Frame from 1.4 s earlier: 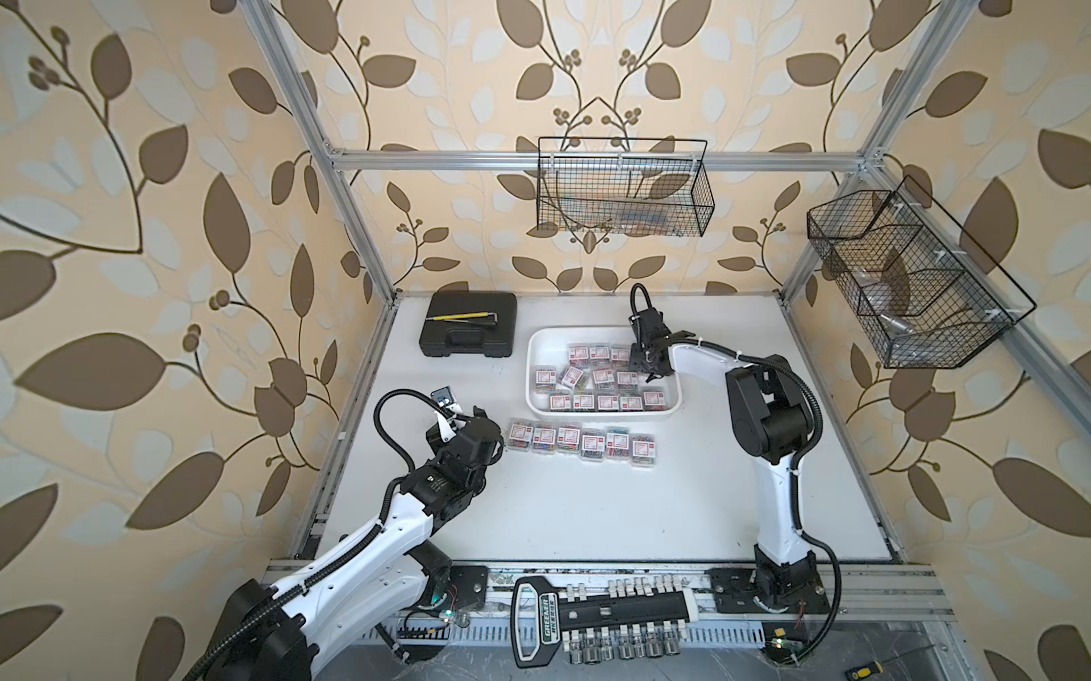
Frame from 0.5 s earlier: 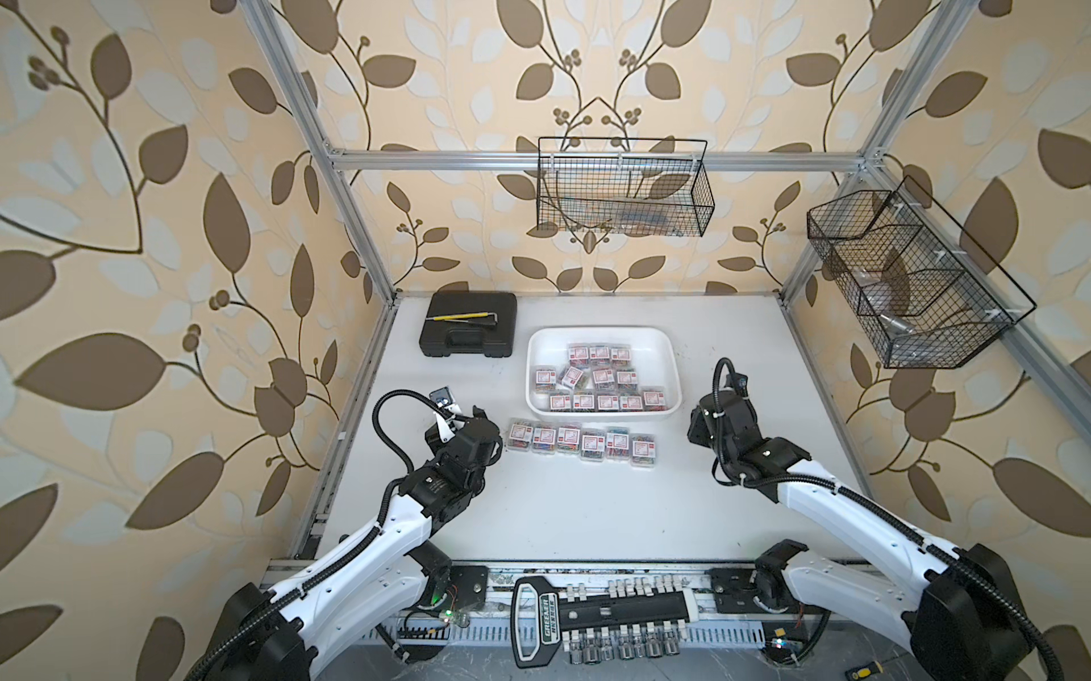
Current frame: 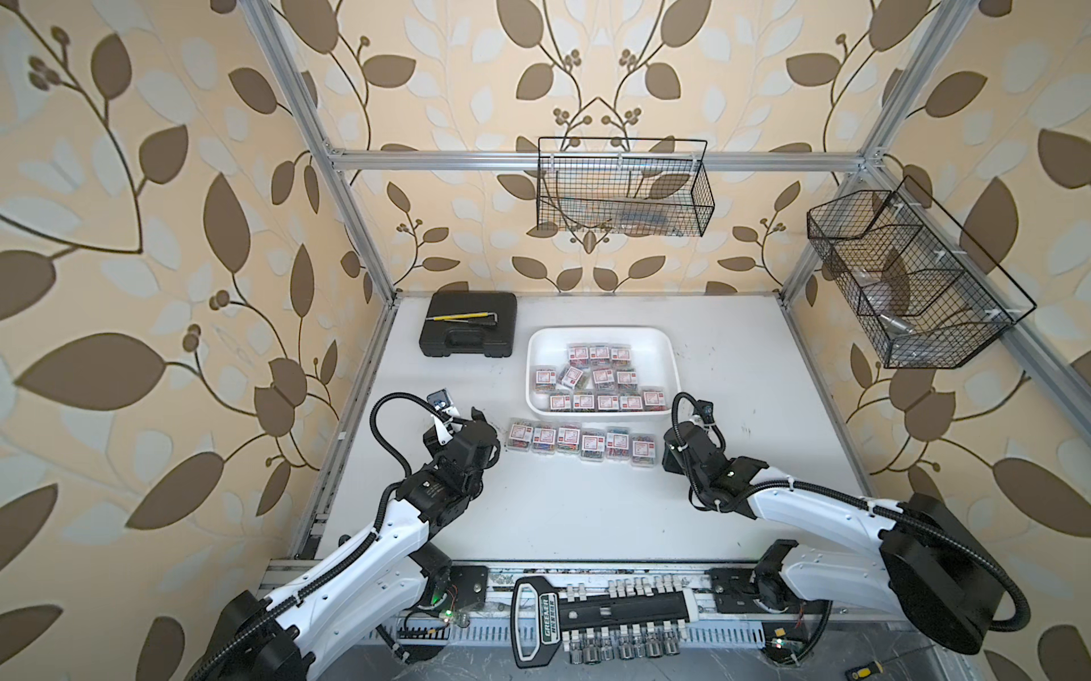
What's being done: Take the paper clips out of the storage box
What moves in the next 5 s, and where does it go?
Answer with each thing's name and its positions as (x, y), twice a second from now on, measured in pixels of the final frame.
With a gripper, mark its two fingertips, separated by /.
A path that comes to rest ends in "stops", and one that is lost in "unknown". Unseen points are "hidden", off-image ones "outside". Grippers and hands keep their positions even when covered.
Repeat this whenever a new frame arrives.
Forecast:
robot's left gripper: (442, 423)/(473, 410) (441, 423)/(473, 410) (442, 423)/(473, 411) (442, 424)/(474, 412) (442, 425)/(474, 413) (442, 425)/(474, 413) (443, 424)/(475, 413) (495, 383)/(525, 376) (503, 379)/(533, 373) (522, 376)/(551, 373) (542, 366)/(570, 364)
robot's right gripper: (668, 442)/(691, 446) (656, 441)/(684, 446) (673, 436)/(695, 442) (688, 440)/(700, 445) (683, 441)/(694, 445) (681, 438)/(695, 443) (695, 419)/(714, 429) (639, 375)/(666, 380) (594, 352)/(625, 348) (645, 337)/(675, 342) (660, 353)/(688, 359)

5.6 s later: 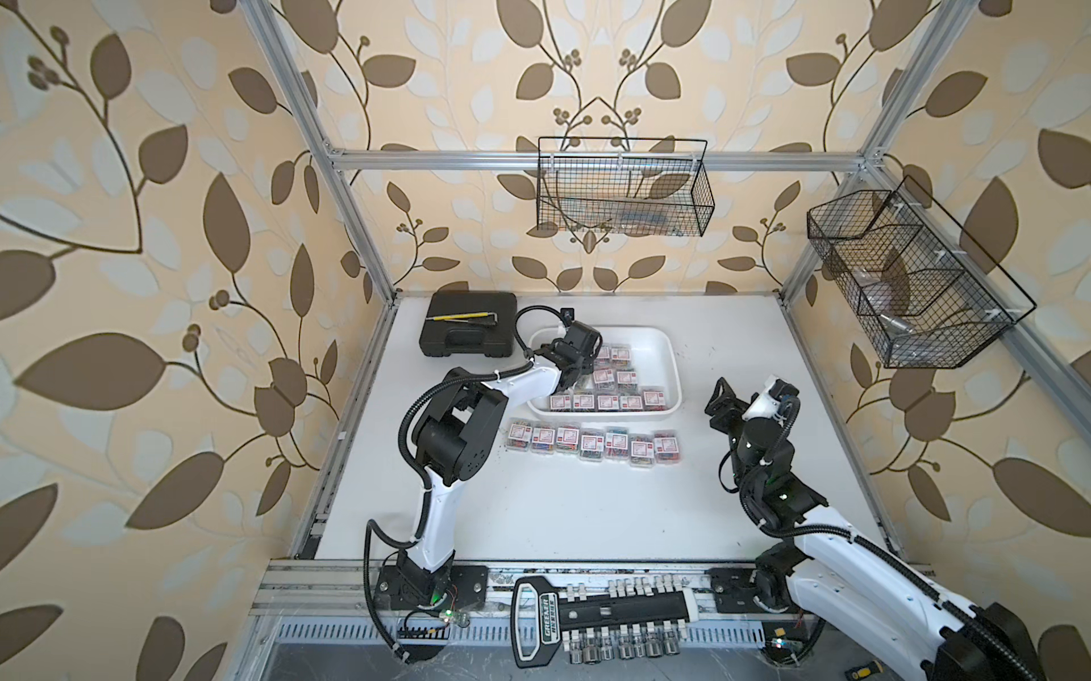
robot's left gripper: (555, 353)/(584, 353) (558, 352)/(588, 354) (557, 355)/(584, 356) (563, 353)/(585, 354) (566, 350)/(585, 351) (502, 381)/(525, 379) (469, 433)/(492, 427) (475, 436)/(497, 429) (469, 427)/(490, 419) (470, 430)/(497, 420) (470, 426)/(500, 413)
robot's right gripper: (721, 380)/(752, 394) (748, 402)/(781, 427) (747, 403)/(778, 427) (745, 403)/(777, 427) (744, 403)/(775, 427) (742, 403)/(775, 427) (741, 404)/(774, 427) (741, 403)/(774, 427) (741, 403)/(773, 426) (706, 384)/(741, 402) (630, 344)/(673, 352)

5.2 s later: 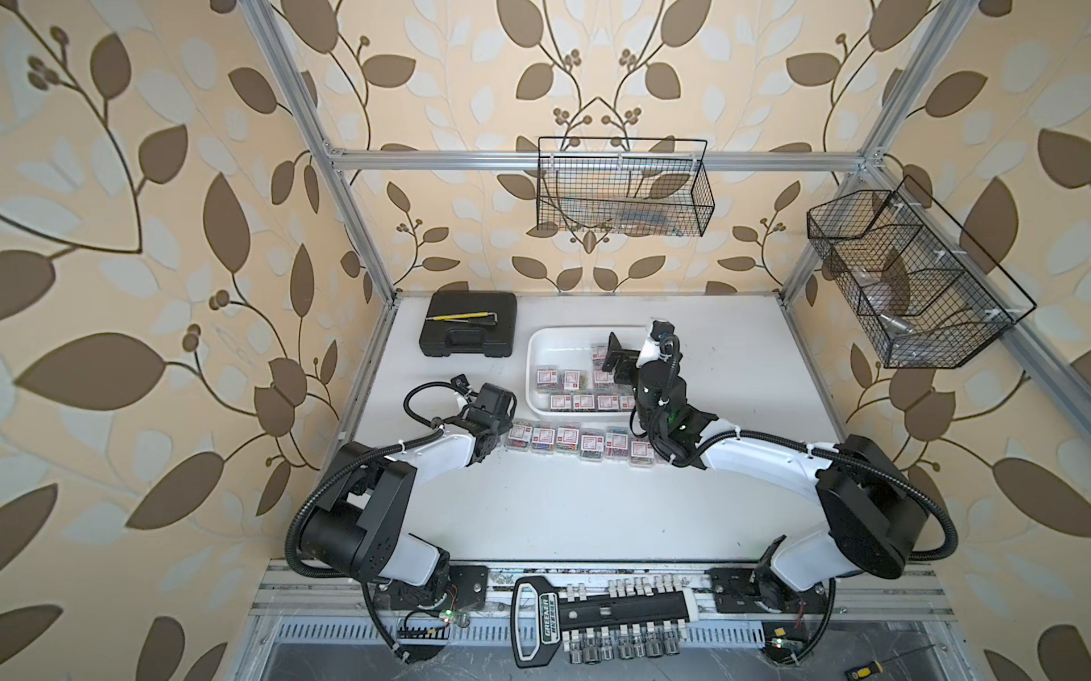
robot's left gripper: (465, 427)/(495, 412) (467, 424)/(497, 408) (463, 427)/(494, 409) (478, 422)/(506, 406) (489, 419)/(516, 404) (480, 408)/(512, 392) (492, 404)/(524, 392) (499, 408)/(530, 398) (494, 406)/(527, 395) (471, 410)/(508, 397) (437, 415)/(478, 396)
robot's right gripper: (612, 335)/(656, 339) (581, 321)/(626, 318) (583, 326)/(627, 323) (581, 329)/(626, 326) (576, 328)/(621, 324) (628, 327)/(662, 334) (625, 345)/(655, 350) (615, 347)/(643, 350) (614, 353)/(640, 356) stops

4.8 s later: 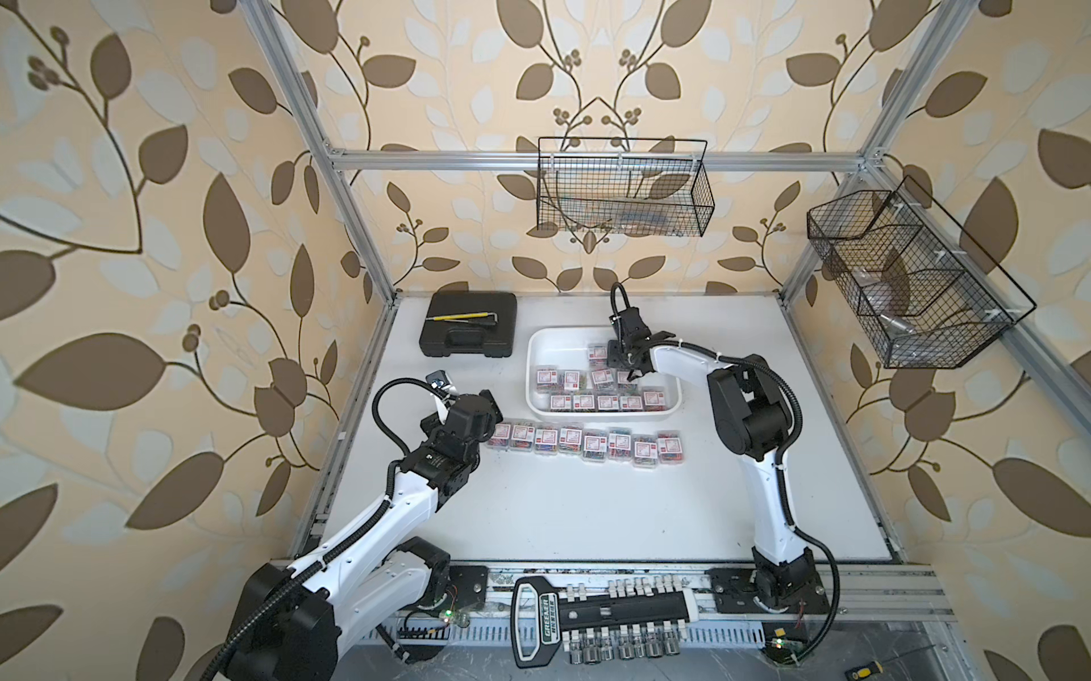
robot's left gripper: (443, 412)/(484, 394) (438, 416)/(479, 399) (440, 416)/(482, 399) (441, 416)/(483, 399) (442, 416)/(484, 399) (442, 416)/(484, 399) (442, 416)/(484, 399) (446, 415)/(487, 400) (481, 395)/(518, 385) (482, 399)/(519, 389) (472, 405)/(510, 393)
robot's right gripper: (613, 355)/(634, 357) (623, 335)/(644, 338) (677, 366)/(698, 371) (712, 433)/(732, 443) (696, 436)/(722, 449) (695, 431)/(724, 448) (680, 429)/(707, 444) (675, 421)/(704, 435) (611, 319)/(647, 324) (567, 307)/(607, 302) (557, 320)/(597, 313)

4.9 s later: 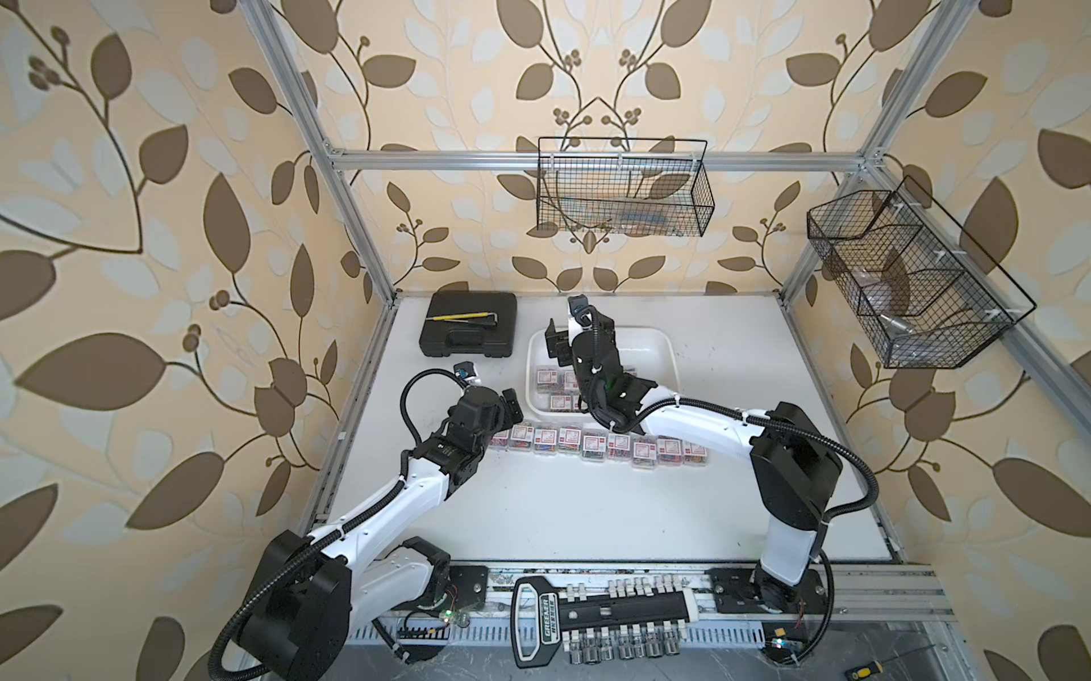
robot's left gripper: (476, 403)/(513, 393) (468, 409)/(506, 397) (466, 411)/(505, 398) (469, 413)/(507, 401) (499, 393)/(535, 386) (522, 380)/(555, 375) (535, 380)/(564, 377) (538, 379)/(568, 376) (540, 372)/(572, 371) (566, 349)/(598, 350) (572, 345)/(607, 347)
robot's right gripper: (553, 320)/(593, 312) (564, 302)/(604, 298) (572, 313)/(612, 312) (574, 338)/(610, 340) (601, 348)/(633, 353) (616, 354)/(643, 360) (620, 355)/(645, 361) (630, 351)/(653, 358) (646, 352)/(669, 360) (657, 355)/(679, 364) (660, 357)/(682, 365)

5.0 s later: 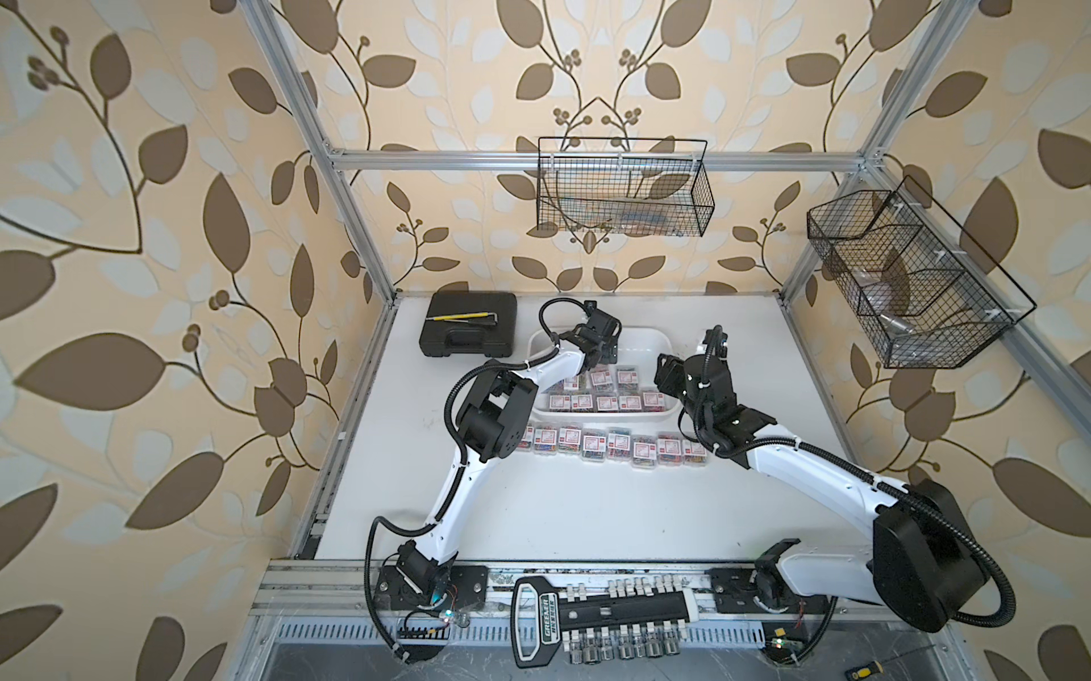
robot's left gripper: (572, 345)/(607, 347) (565, 354)/(595, 355) (562, 356)/(596, 358) (562, 357)/(595, 358) (554, 370)/(587, 366) (566, 366)/(586, 362) (567, 364)/(586, 361) (559, 347)/(579, 345) (503, 370)/(525, 368) (445, 416)/(467, 408) (438, 426)/(459, 416)
robot's right gripper: (660, 357)/(682, 365) (661, 358)/(683, 367) (661, 358)/(683, 366) (661, 360)/(683, 369) (663, 359)/(685, 368) (664, 359)/(686, 368) (667, 358)/(689, 367) (670, 359)/(692, 369) (707, 368)/(729, 380) (748, 394)/(767, 410) (739, 391)/(760, 406)

